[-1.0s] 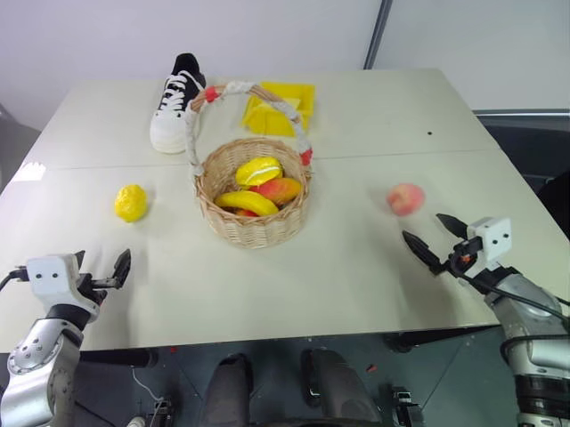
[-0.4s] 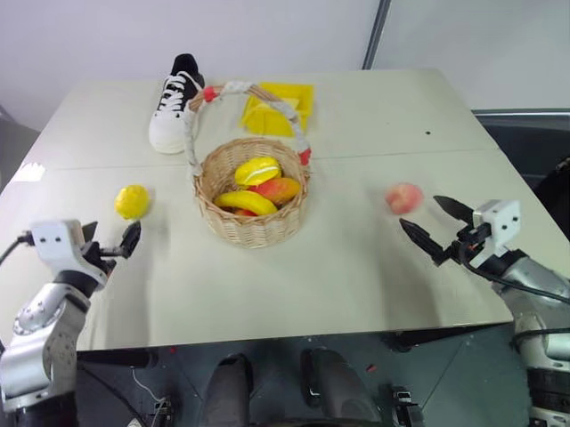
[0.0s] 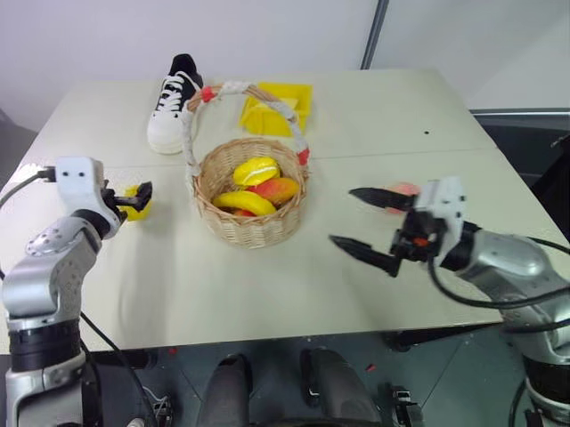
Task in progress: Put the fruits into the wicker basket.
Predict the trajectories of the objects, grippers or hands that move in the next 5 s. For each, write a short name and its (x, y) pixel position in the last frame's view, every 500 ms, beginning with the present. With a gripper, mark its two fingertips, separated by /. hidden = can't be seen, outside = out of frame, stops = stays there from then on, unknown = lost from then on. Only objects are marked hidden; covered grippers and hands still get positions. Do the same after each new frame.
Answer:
yellow lemon: (131, 203) (140, 198) (125, 190) (207, 165) (243, 174) (233, 173) (231, 175) (234, 173) (230, 173) (231, 156) (370, 117)
pink peach: (405, 199) hidden hidden hidden (407, 200) (401, 197) (340, 178) (265, 169) (260, 168) (260, 157) (403, 117)
wicker basket: (253, 178) (253, 178) (253, 178) (253, 178) (253, 178) (253, 178) (253, 178) (253, 177) (253, 173) (256, 157) (396, 123)
left gripper: (109, 181)/(151, 181) (130, 189)/(160, 193) (111, 187)/(140, 190) (202, 149)/(231, 170) (260, 160)/(287, 192) (264, 188)/(285, 225) (201, 191)/(228, 218) (193, 187)/(220, 215) (199, 186)/(227, 214) (205, 185)/(233, 214) (211, 183)/(239, 212)
right gripper: (329, 236)/(348, 191) (304, 239)/(323, 194) (305, 238)/(325, 193) (330, 213)/(356, 175) (370, 195)/(401, 171) (388, 202)/(412, 187) (331, 189)/(353, 167) (261, 178)/(285, 159) (284, 163)/(300, 152) (307, 146)/(317, 141) (447, 122)/(457, 120)

